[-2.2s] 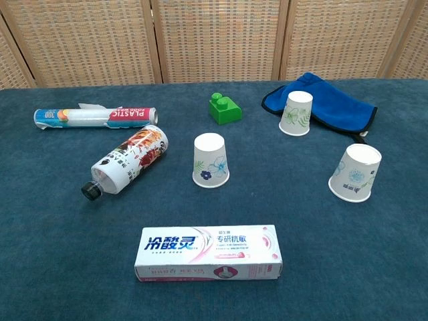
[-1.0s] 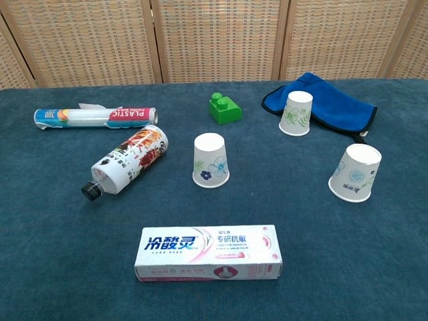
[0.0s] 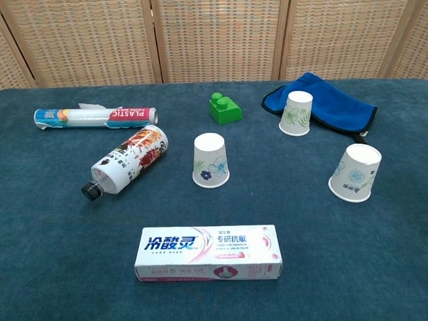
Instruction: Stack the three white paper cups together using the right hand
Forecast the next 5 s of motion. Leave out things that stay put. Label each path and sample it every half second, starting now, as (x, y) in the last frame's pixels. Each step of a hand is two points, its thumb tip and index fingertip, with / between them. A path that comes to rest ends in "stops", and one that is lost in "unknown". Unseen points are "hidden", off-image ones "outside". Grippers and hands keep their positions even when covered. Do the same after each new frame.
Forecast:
white paper cup with blue flowers: (211, 161) (211, 161) (211, 161) (211, 161) (211, 163) (212, 143) (257, 111) (327, 106) (361, 123) (368, 135) (356, 161)
five-fingered robot hand: outside (300, 115)/(267, 62) (222, 137)/(194, 93) (223, 159)/(197, 120) (227, 165)/(206, 132) (227, 146)/(209, 115) (275, 113)/(254, 79) (346, 107)/(322, 73) (381, 124)/(355, 92) (389, 136)/(363, 104) (390, 141)/(360, 110)

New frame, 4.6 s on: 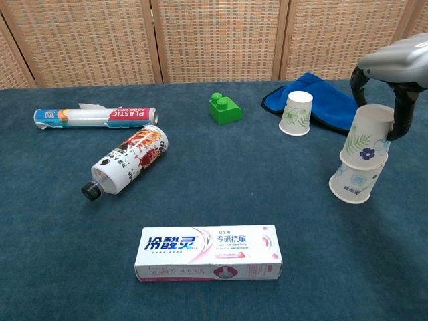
white paper cup with blue flowers: (368, 137) (353, 167) stops
white paper cup with green flower: (296, 114) (296, 114) (296, 114) (296, 114) (296, 114) (296, 114) (293, 104) (296, 92) (332, 72) (376, 95) (379, 119)
five-fingered robot hand: (389, 138)/(363, 106) (391, 142)/(360, 110) (343, 122)/(317, 91) (300, 106)/(280, 74) (296, 105)/(279, 77) (305, 112)/(290, 85) (301, 105)/(288, 79) (304, 94)/(291, 69) (344, 75)/(328, 46) (392, 99)/(370, 67) (396, 123)/(373, 92)

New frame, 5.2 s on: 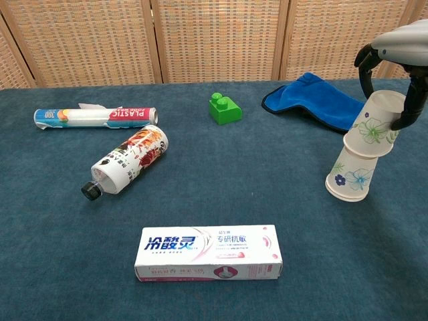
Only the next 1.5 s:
white paper cup with green flower: (377, 124) (373, 131) (357, 158) (354, 167)
five-fingered robot hand: (393, 128)/(370, 98) (390, 134)/(364, 104) (387, 146)/(350, 102) (419, 140)/(372, 72)

